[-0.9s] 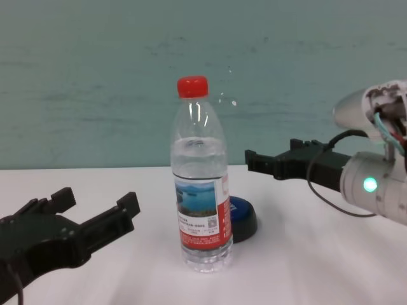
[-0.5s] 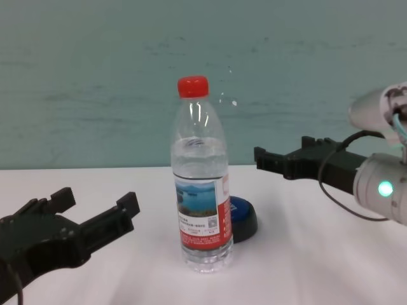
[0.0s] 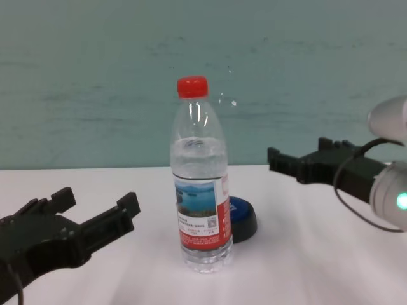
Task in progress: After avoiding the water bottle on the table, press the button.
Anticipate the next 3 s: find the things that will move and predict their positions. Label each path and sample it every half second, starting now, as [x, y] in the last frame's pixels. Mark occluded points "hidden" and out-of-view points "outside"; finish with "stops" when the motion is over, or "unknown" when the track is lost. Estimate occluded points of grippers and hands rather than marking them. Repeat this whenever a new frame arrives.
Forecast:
robot's right gripper: [300, 151] [310, 152] [318, 158] [317, 164] [310, 172] [309, 179] [312, 181]

